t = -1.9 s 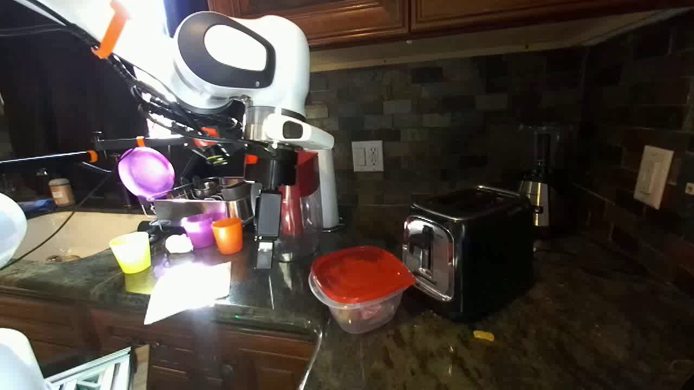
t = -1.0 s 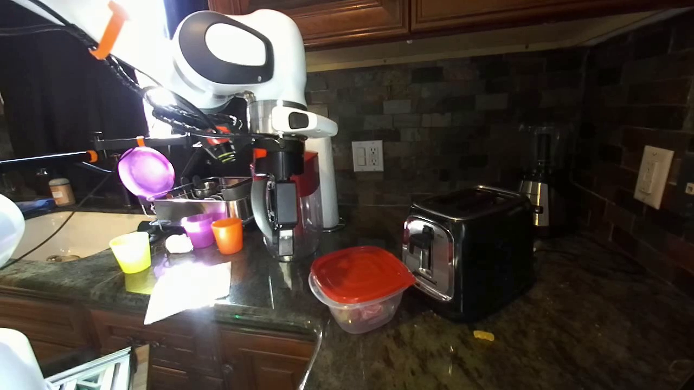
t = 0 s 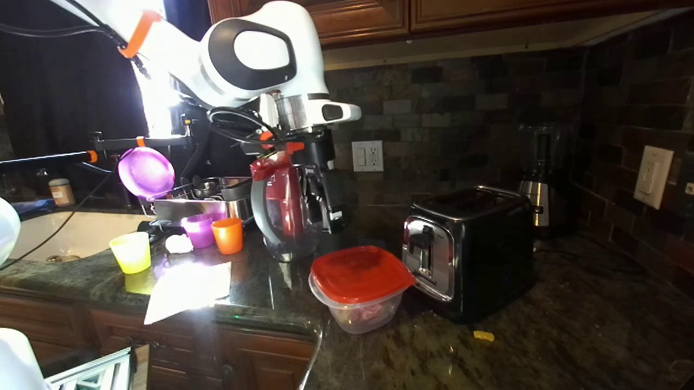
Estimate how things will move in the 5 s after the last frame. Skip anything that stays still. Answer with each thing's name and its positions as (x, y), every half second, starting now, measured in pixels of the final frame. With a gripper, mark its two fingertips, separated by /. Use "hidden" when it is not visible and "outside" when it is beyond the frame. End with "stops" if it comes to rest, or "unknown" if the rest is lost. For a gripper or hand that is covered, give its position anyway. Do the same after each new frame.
gripper: (337, 232)/(318, 222) (367, 226)/(335, 211) (375, 231)/(339, 215) (401, 250)/(353, 232) (410, 269)/(360, 248) (418, 276)/(370, 253) (419, 279)/(373, 255) (418, 287)/(373, 259) (417, 289)/(374, 261) (412, 284)/(377, 261) (413, 280)/(379, 258)

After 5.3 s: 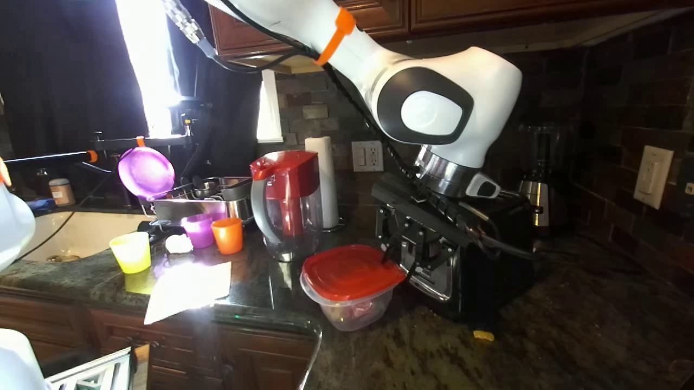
gripper: (408, 278)/(385, 263) (408, 276)/(386, 262) (422, 279)/(381, 254) (421, 285)/(382, 262) (411, 287)/(385, 273) (403, 285)/(390, 278) (401, 284)/(391, 278) (398, 275)/(388, 269) (399, 279)/(388, 273) (400, 285)/(386, 277) (394, 281)/(393, 281)

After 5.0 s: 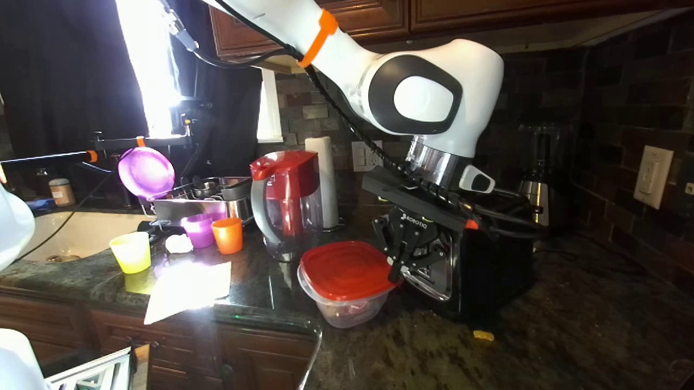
red plastic lid: (347, 270) (347, 270) (347, 270) (342, 268) (337, 265) (339, 264) (339, 260) (333, 260) stops
clear plastic food container: (347, 289) (346, 289) (346, 289) (342, 287) (337, 285) (339, 283) (340, 280) (332, 280) stops
gripper: (394, 281)/(393, 281) (400, 282)/(388, 276) (411, 284)/(374, 263) (397, 284)/(366, 263) (386, 277)/(377, 271) (388, 274)/(378, 268) (389, 264)/(380, 259) (388, 258)/(388, 258) (391, 262)/(374, 250) (390, 270)/(352, 245) (388, 271)/(355, 253)

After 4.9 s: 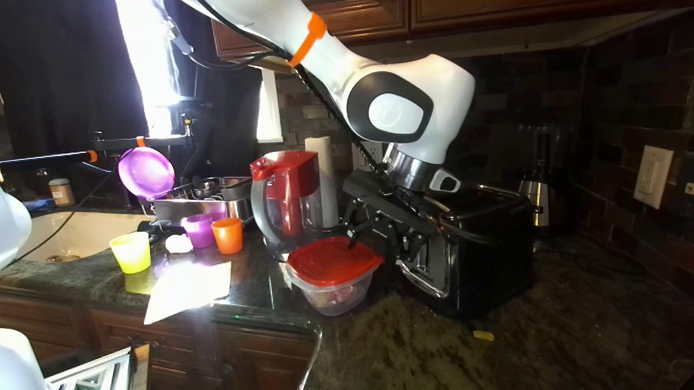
red plastic lid: (333, 260) (334, 258) (334, 256) (337, 252) (342, 254) (347, 266) (351, 273) (355, 276) (358, 276) stops
clear plastic food container: (332, 280) (333, 277) (335, 275) (339, 272) (345, 273) (349, 286) (353, 292) stops
gripper: (388, 271)/(352, 250) (384, 268)/(368, 260) (382, 262)/(374, 259) (384, 251)/(375, 248) (388, 258)/(380, 254) (389, 287)/(383, 280) (389, 306)/(382, 295) (390, 305)/(386, 297) (402, 307)/(388, 288) (395, 297)/(392, 294) (392, 291)/(389, 287)

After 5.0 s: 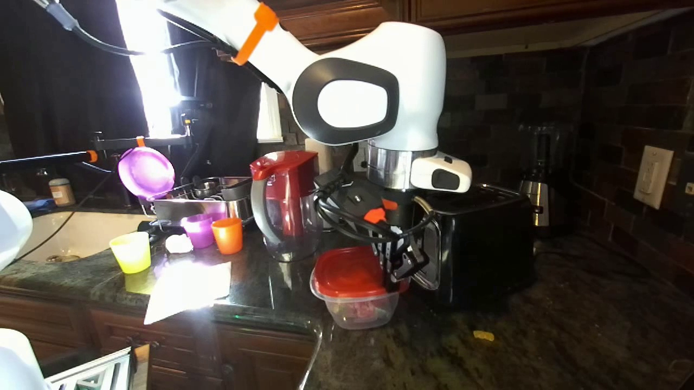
gripper: (392, 291)/(389, 287) (384, 277)/(382, 274) (377, 283)/(375, 280) (389, 291)/(368, 271) (388, 302)/(349, 262) (385, 309)/(350, 265) (386, 316)/(354, 271) (397, 325)/(363, 280) (397, 325)/(368, 288) (397, 304)/(383, 287) (402, 299)/(393, 290)

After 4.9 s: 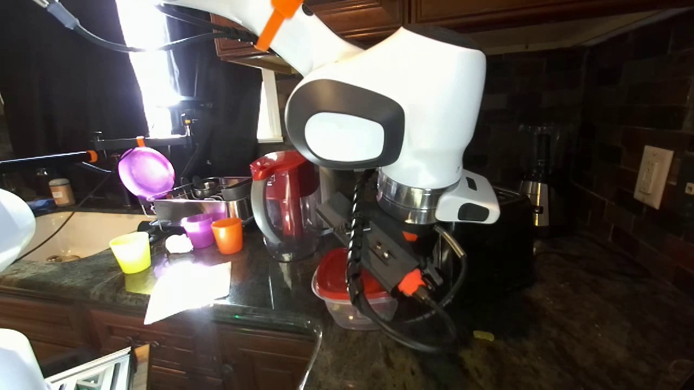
red plastic lid: (360, 274) (359, 271) (353, 267) (356, 265) (368, 267) (367, 267) (359, 259) (355, 251) (351, 244) (350, 238) (350, 237)
gripper: (401, 299)/(392, 290) (401, 298)/(392, 289) (388, 284)/(380, 275) (386, 279)/(380, 270) (407, 282)/(399, 274) (406, 283)/(398, 276) (383, 266)/(377, 257) (385, 265)/(379, 256) (369, 247)/(364, 237) (372, 236)/(366, 226) (371, 235)/(365, 226)

